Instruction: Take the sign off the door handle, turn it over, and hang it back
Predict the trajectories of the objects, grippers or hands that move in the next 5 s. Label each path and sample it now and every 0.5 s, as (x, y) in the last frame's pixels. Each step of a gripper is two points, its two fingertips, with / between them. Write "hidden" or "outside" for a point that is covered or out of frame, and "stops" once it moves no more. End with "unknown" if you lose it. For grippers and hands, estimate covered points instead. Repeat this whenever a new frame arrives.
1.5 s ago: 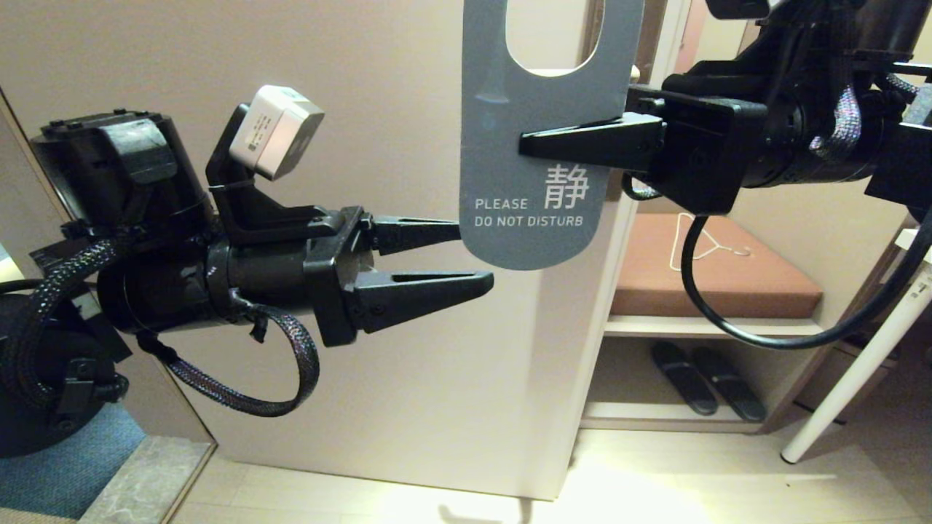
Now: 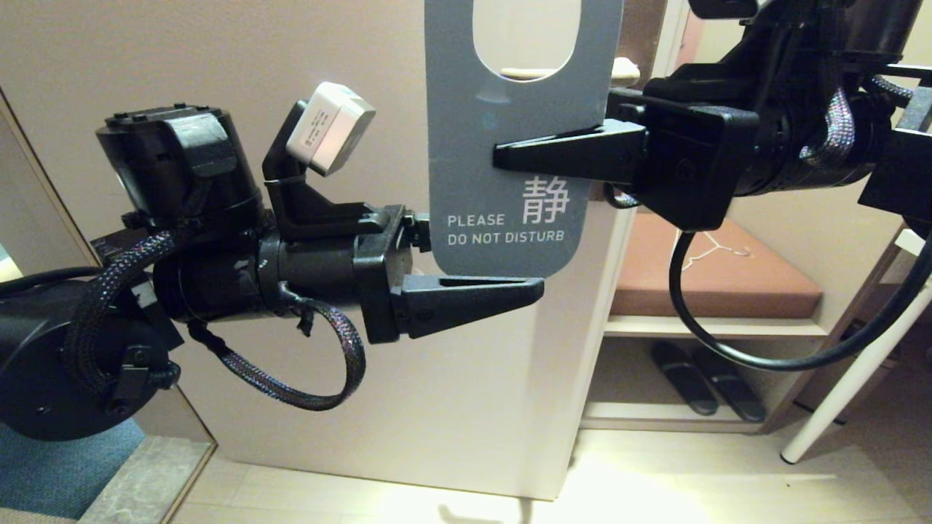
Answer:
double-sided door hanger sign: (518, 116) (503, 126) (488, 135) (473, 146) (471, 147) (472, 145) (472, 149) (471, 154) (469, 154) (470, 147) (470, 139)
robot's left gripper: (504, 235)/(541, 296) (503, 233)/(539, 293) (502, 232)/(539, 294) (500, 231)/(537, 292) (510, 248)/(519, 262) (511, 251)/(515, 257) (507, 244)/(519, 263) (500, 233)/(527, 274) (498, 237)/(530, 286) (494, 260)/(526, 311) (494, 253)/(528, 303)
robot's right gripper: (488, 147)/(487, 146) (481, 156)/(481, 155) (456, 170)/(455, 168) (448, 176)/(448, 175) (442, 179)/(441, 178) (441, 181)/(440, 179) (441, 183)/(440, 182) (442, 183)/(441, 181) (442, 183)/(441, 181) (450, 178)/(449, 177) (443, 168)/(443, 166)

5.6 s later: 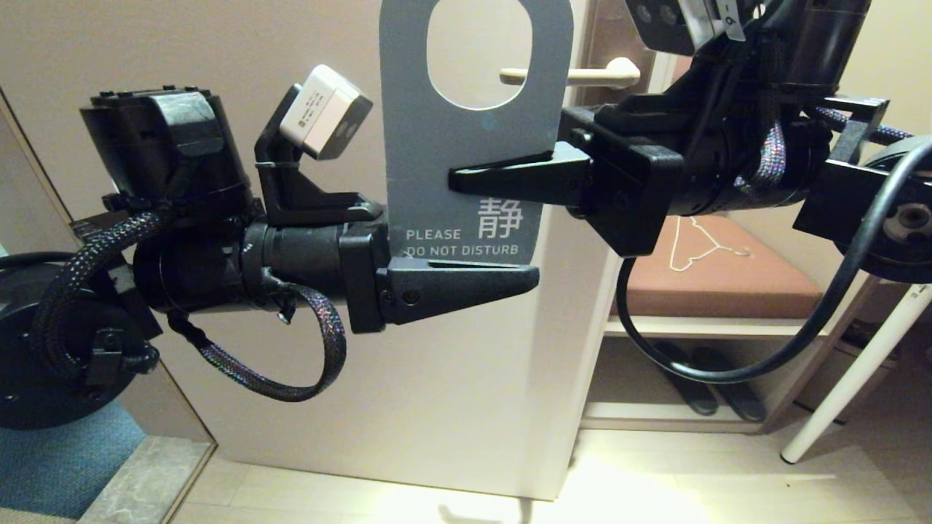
double-sided door hanger sign: (472, 137) (471, 139) (468, 140) (466, 137) (452, 129) (422, 118) (375, 109) (249, 88) (126, 95) (50, 141) (17, 203)
robot's left gripper: (500, 238)/(536, 284) (504, 239)/(534, 280) (516, 252)/(520, 257) (516, 252)/(520, 257) (516, 249)/(519, 254) (505, 239)/(509, 244) (455, 232)/(458, 237) (382, 220)/(383, 225) (306, 228)/(304, 235) (248, 274)/(243, 284) (202, 318)/(196, 331)
robot's right gripper: (442, 172)/(442, 170) (442, 171)/(442, 170) (442, 172)/(442, 170) (442, 171)/(441, 170) (447, 194)/(438, 154) (474, 182)/(459, 133) (554, 144)/(526, 104) (643, 109)/(624, 91) (726, 151)/(726, 151) (883, 320)/(884, 320) outside

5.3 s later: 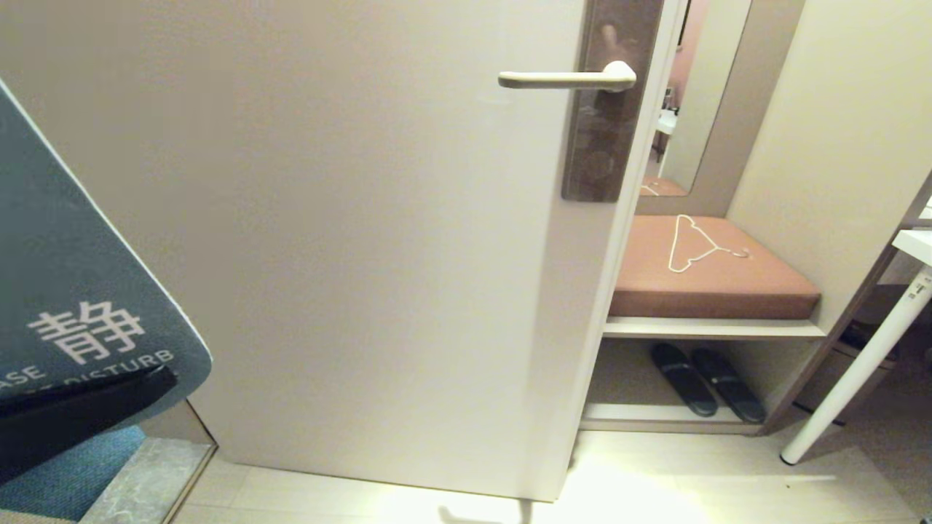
double-sided door hanger sign: (4, 237) (18, 229) (58, 207) (138, 153) (234, 87) (363, 90) (419, 105) (453, 111) (476, 111) (513, 116) (536, 112)
robot's left gripper: (185, 352)/(178, 366) (177, 332)/(177, 343) (181, 298)/(186, 304) (208, 226)/(215, 230) (290, 168)/(298, 170) (384, 168)/(394, 168) (428, 180)/(437, 179) (456, 176)/(464, 175) (473, 169)/(481, 168) (502, 173)/(510, 173) (526, 173)/(534, 172)
robot's right gripper: (931, 523)/outside outside outside stops

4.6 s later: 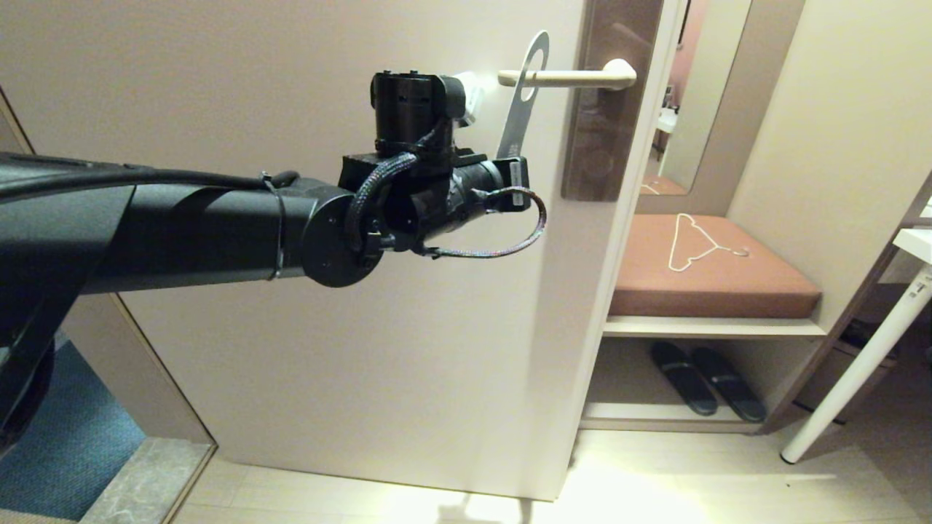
double-sided door hanger sign: (520, 119) (541, 112) (566, 128) (565, 132) (564, 136) (563, 138) (563, 138) (564, 139) (561, 140) (562, 140) (608, 137)
robot's left gripper: (509, 177)/(517, 176) (528, 173)/(537, 172) (551, 185)/(559, 185) (559, 188)/(568, 188) (548, 188)/(583, 188) (535, 193)/(600, 193) (498, 191)/(580, 192) (481, 182)/(536, 183) (491, 186)/(493, 186) (517, 155)/(519, 155) (607, 174)/(609, 174)

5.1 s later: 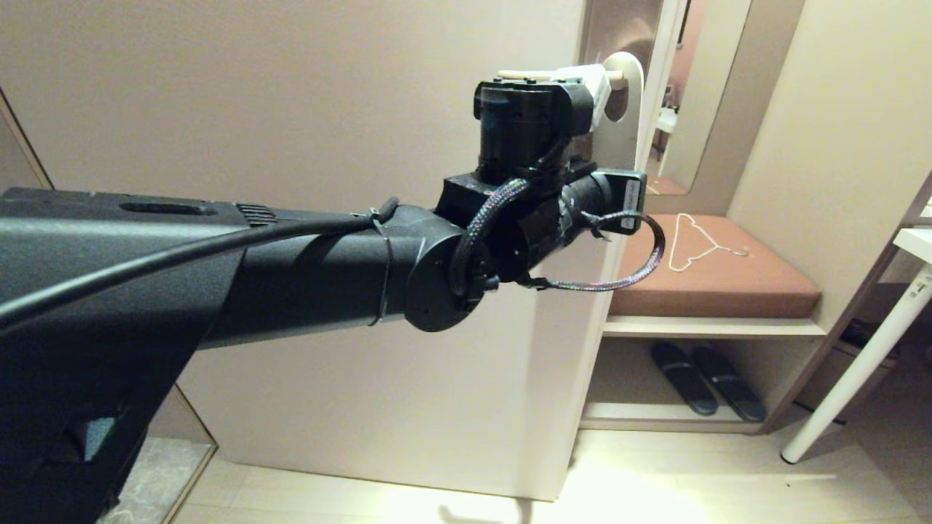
robot's left gripper: (613, 178)/(615, 178) (625, 185)/(627, 185) (634, 188)/(636, 188) (630, 193)/(632, 194) (628, 199)/(630, 200) (677, 152)/(679, 153) (622, 181)/(625, 182) (258, 295)/(260, 296) (30, 494)/(32, 495) (33, 509)/(35, 510) outside

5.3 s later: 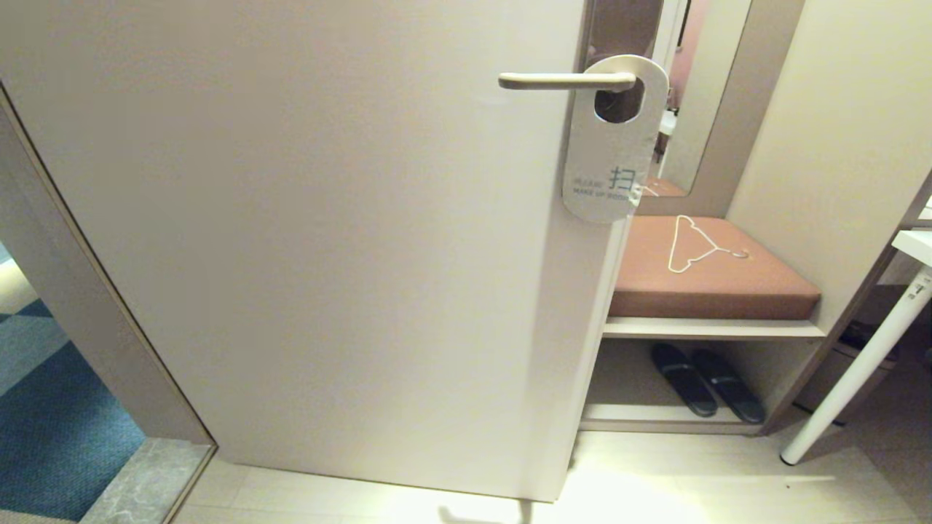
robot's right gripper: outside outside outside outside outside outside outside outside outside (812, 115)/(813, 115) (762, 166)/(762, 165)

